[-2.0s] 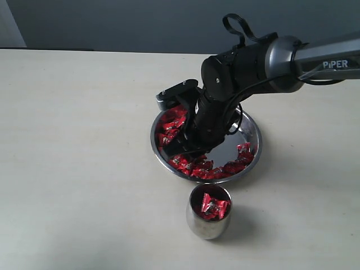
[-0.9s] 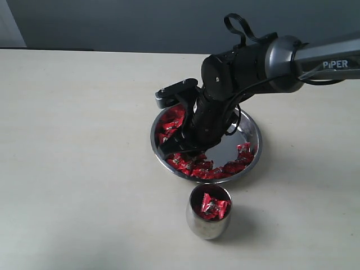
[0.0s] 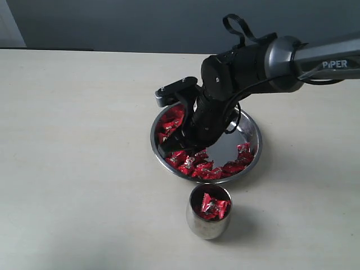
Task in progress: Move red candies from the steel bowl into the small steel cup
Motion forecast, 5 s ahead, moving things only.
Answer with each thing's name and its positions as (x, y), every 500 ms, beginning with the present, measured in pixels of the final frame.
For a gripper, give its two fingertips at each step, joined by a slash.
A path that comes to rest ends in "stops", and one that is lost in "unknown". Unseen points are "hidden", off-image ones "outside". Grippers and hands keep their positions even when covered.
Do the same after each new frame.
red wrapped candy: hidden hidden hidden hidden (210, 137) (215, 137) (219, 137) (219, 138) hidden hidden hidden
red wrapped candy: hidden hidden hidden hidden (195, 133) (213, 142) (225, 148) (225, 148) hidden hidden hidden
robot's right gripper: (187, 155)/(187, 155) (189, 139)/(189, 139) (173, 153)/(188, 146) (178, 147)/(178, 147) (183, 128)/(183, 127) (212, 129)/(215, 128) (216, 138)/(226, 133) (215, 139)/(223, 135) (212, 126)/(220, 123) (201, 193)/(211, 186) (203, 207)/(213, 200)

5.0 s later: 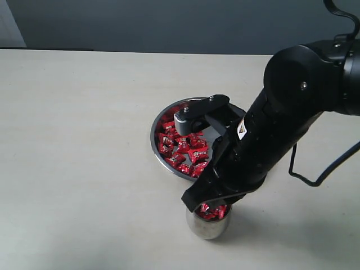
red wrapped candy: hidden hidden hidden (225, 149) (225, 149) (225, 149) (225, 150) (225, 150) (220, 129) (202, 119) (202, 157)
robot's right gripper: (203, 207)/(213, 200) (201, 210)/(213, 202) (203, 192)/(218, 181) (225, 134)/(241, 128) (213, 139)/(228, 134) (221, 146)/(235, 141) (219, 148)/(233, 144) (221, 149)/(230, 146) (216, 132)/(225, 129) (207, 113)/(217, 110) (198, 165)/(209, 160)

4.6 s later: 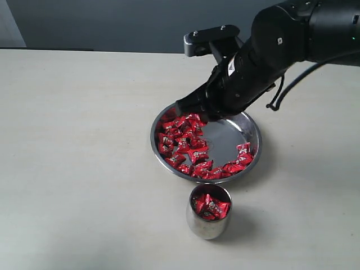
red wrapped candy: (198, 118) (204, 167) (208, 197) (209, 201) (210, 204) stops
robot's right gripper: (199, 118)/(210, 115) (202, 174)/(214, 169) (203, 198)/(215, 193) (199, 202)/(215, 194) (189, 151)/(206, 143) (189, 149)/(205, 143) (191, 162)/(206, 156) (196, 155)/(197, 155) (197, 135)/(198, 135) (205, 194)/(206, 193) (207, 208)/(207, 208)

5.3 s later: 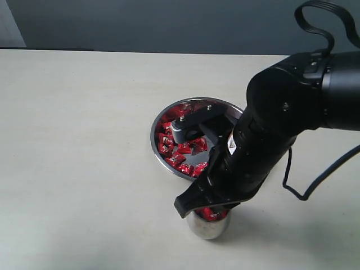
red wrapped candy: (198, 145) (198, 145) (198, 145) hidden (198, 145) (198, 145) (198, 143) (192, 138) hidden hidden hidden
robot's right gripper: (208, 211)/(208, 210) (205, 216)/(205, 215) (201, 220)/(211, 213) (189, 192)/(203, 183) (198, 139)/(214, 132) (190, 141)/(205, 135) (200, 143)/(204, 141) (198, 134)/(198, 134) (202, 127)/(203, 127) (214, 190)/(214, 190) (207, 211)/(207, 211)

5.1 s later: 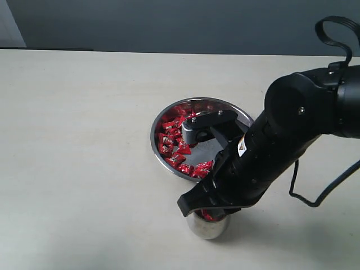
robot's right gripper: (207, 214)/(207, 214) (207, 220)/(210, 218) (203, 210)/(217, 201) (186, 114)/(194, 111) (187, 91)/(187, 91) (220, 81)/(220, 81) (237, 91)/(237, 91) (223, 119)/(237, 116) (188, 121)/(203, 118) (188, 126)/(199, 124) (189, 117)/(199, 116)

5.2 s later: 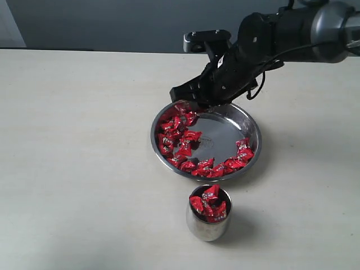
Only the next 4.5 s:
robot's right gripper: (189, 109)/(199, 107) (212, 156)/(223, 153) (205, 178)/(216, 174) (204, 200)/(215, 196) (201, 201)/(214, 194) (196, 194)/(211, 187) (202, 144)/(206, 142) (210, 109)/(210, 109) (224, 50)/(224, 50) (266, 52)/(266, 52)

